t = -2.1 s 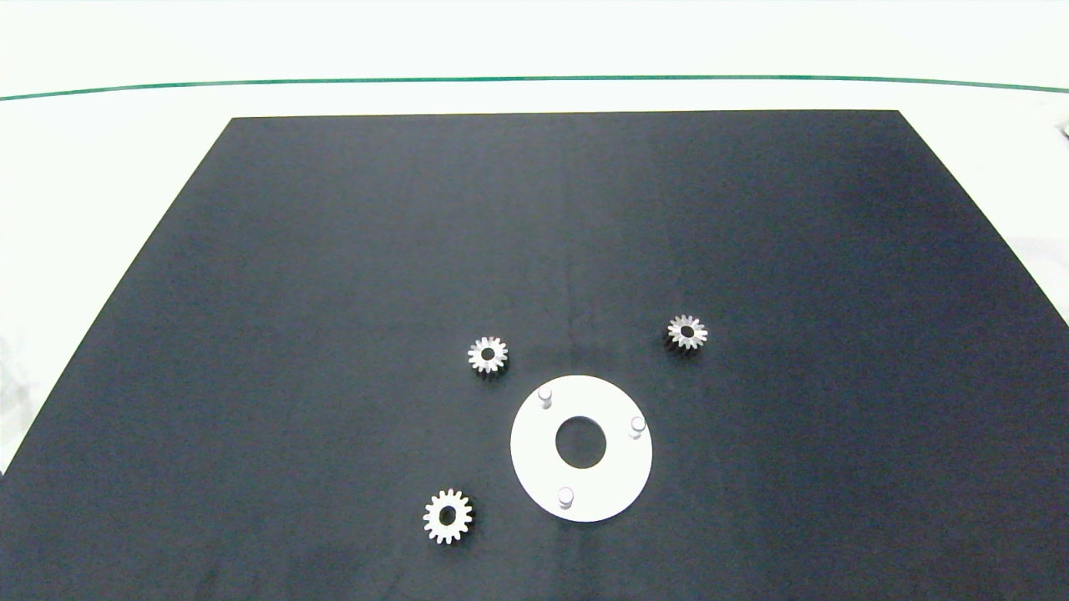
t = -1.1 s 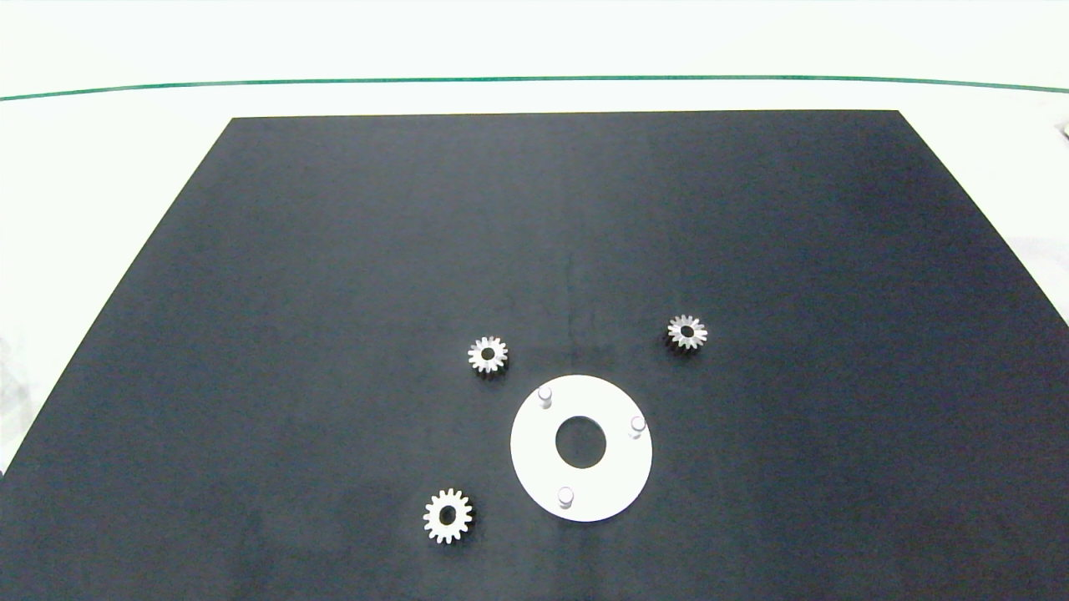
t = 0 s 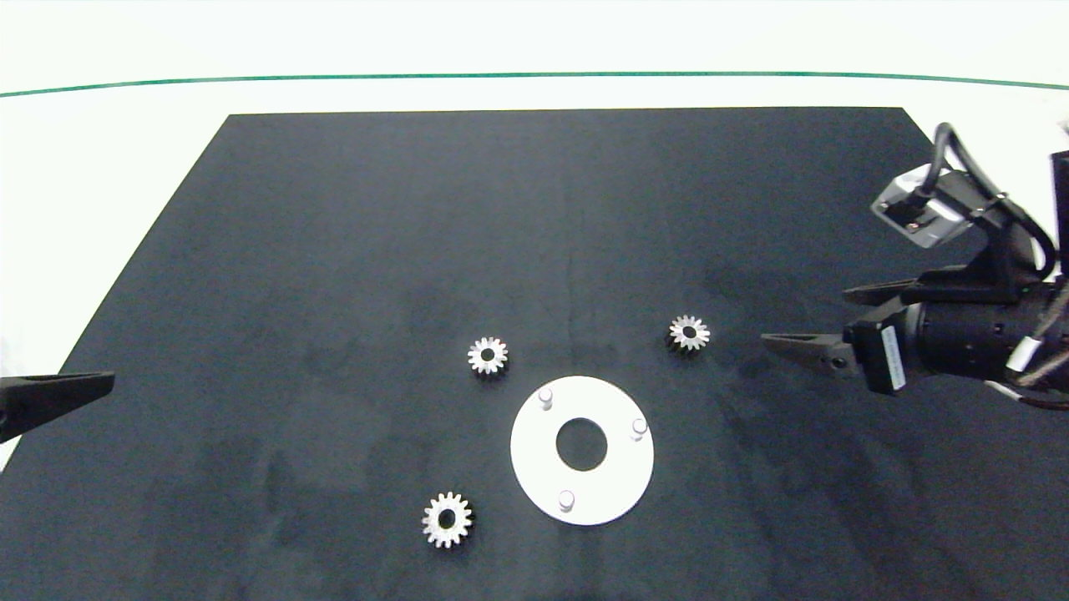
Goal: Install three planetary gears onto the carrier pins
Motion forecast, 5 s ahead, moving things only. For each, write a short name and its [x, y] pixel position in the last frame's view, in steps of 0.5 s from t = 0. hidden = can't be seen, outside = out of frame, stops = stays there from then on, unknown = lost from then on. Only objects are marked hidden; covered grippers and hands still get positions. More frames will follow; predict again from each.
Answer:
small silver gear: [688, 332] [688, 332] [688, 332] [688, 332] [687, 332] [690, 330] [690, 349] [686, 387] [673, 405] [654, 409] [648, 414]
robot's left gripper: [0, 372] outside outside outside outside outside outside outside outside stops
robot's right gripper: [834, 316] [751, 324] [728, 323] [707, 319] [708, 329] [709, 329] [711, 336] [709, 378] [689, 414] [664, 409] [664, 415]

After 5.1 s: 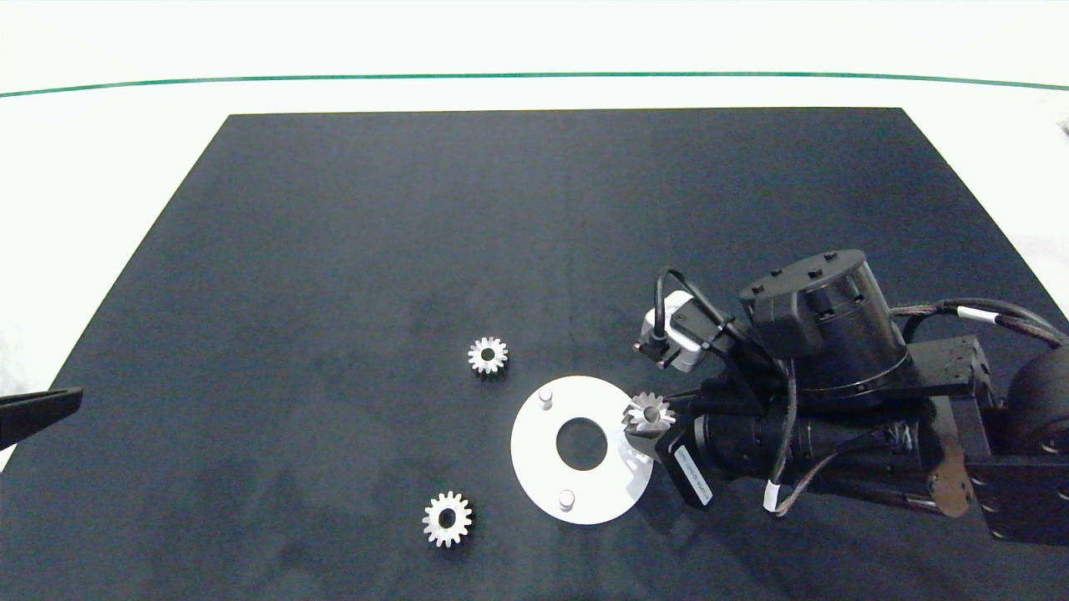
robot's left gripper: outside outside outside outside [18, 411] [206, 503] [367, 531] [445, 536] [452, 527] [463, 529] [463, 521]
robot's right gripper: [664, 416] [663, 418] [662, 418] [664, 413] [790, 357] [979, 305] [1006, 305] [1004, 309] [1007, 309] [1007, 310] [995, 320]

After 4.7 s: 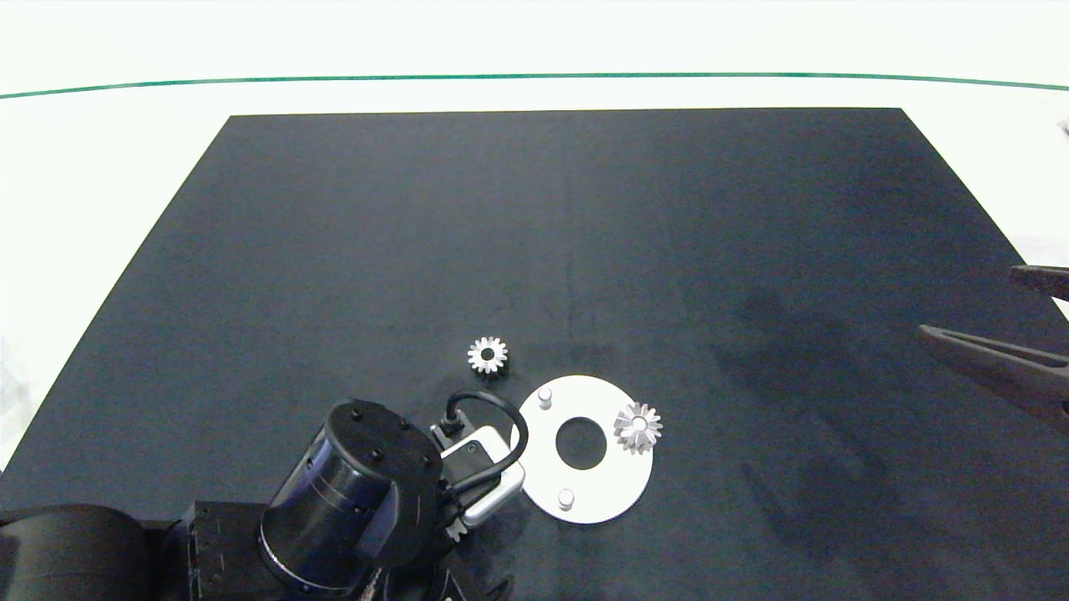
small silver gear: [448, 518] [448, 518] [446, 524] [447, 530] [450, 540] hidden hidden [451, 548] stops
robot's left gripper: [463, 528] [465, 520] [460, 528] [457, 534] [460, 536] [500, 520] [494, 506] [463, 543] [472, 533] [454, 542] [444, 546]
robot's right gripper: [1007, 311] [980, 337] [1003, 315] [1003, 315] [1002, 315] [1011, 313] stops

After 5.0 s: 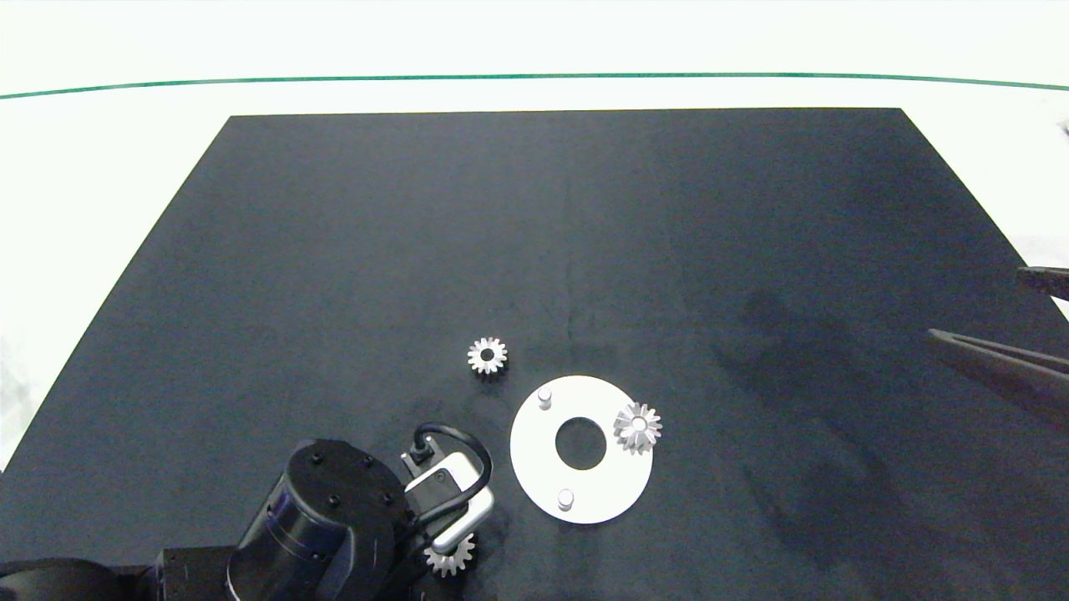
small silver gear: [451, 548] [451, 548] [451, 548] [451, 548] [451, 548] [495, 520] [531, 505] [556, 506] [567, 506] stops
robot's left gripper: [444, 546] [440, 551] [446, 546] [447, 545] [448, 542] [473, 518] [532, 492] [557, 495] stops
robot's right gripper: [1015, 314] [1016, 314] [1017, 314] [1015, 316] [1015, 316] [1019, 313] [1034, 308] stops

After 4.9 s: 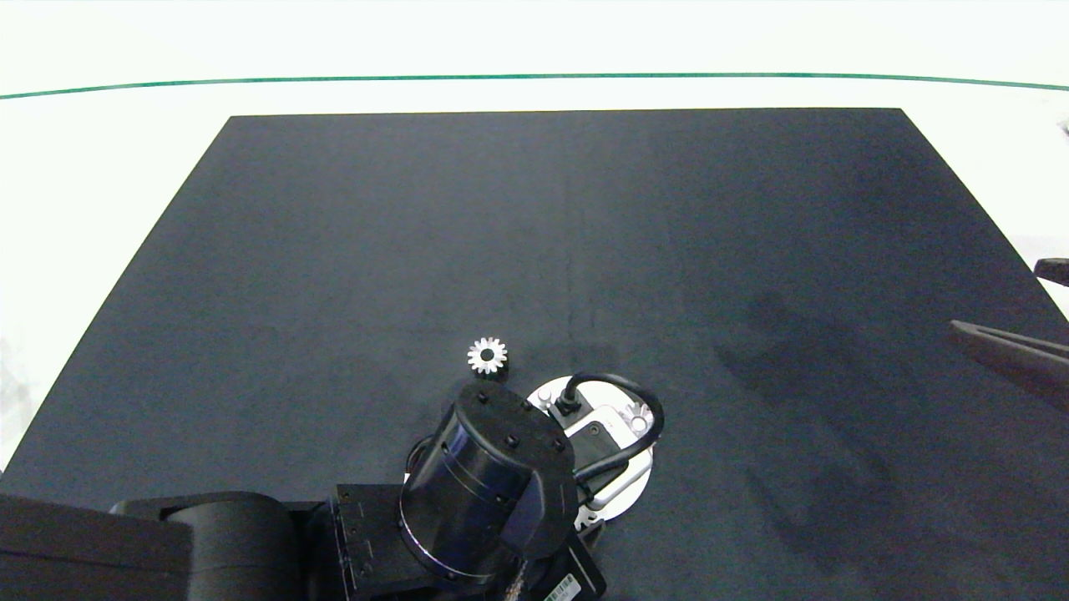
small silver gear: [568, 502] [554, 497] [543, 492] [543, 492] hidden [543, 492] stops
robot's left gripper: [565, 496] [549, 483] [535, 488] [533, 482] [508, 375] [504, 343] [493, 338] [488, 344] [482, 343] [472, 344] [472, 354]
robot's right gripper: [1038, 307] [1037, 306] [1043, 305] [1047, 305] [1060, 304] outside outside outside outside stops

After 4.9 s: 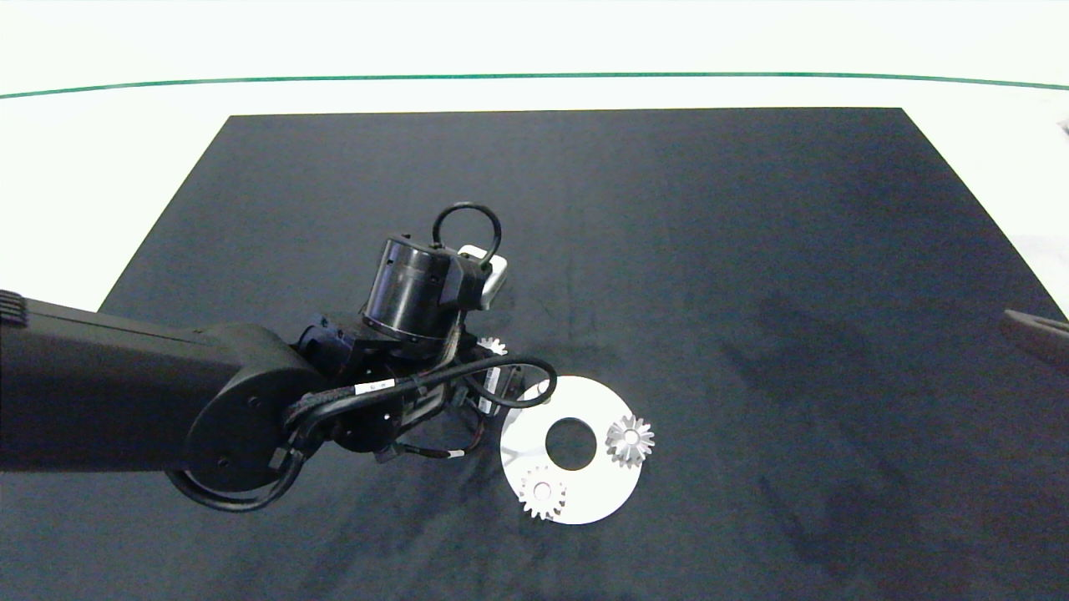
small silver gear: [488, 356] [488, 356] [488, 356] [493, 353] [496, 351] [495, 349] [525, 361] [562, 376] [564, 381] [558, 386] [541, 389]
robot's left gripper: [472, 351] [469, 359] [471, 360] [481, 361] [486, 366] [477, 362] [512, 371] [553, 386] [552, 389] [545, 388] [526, 388]

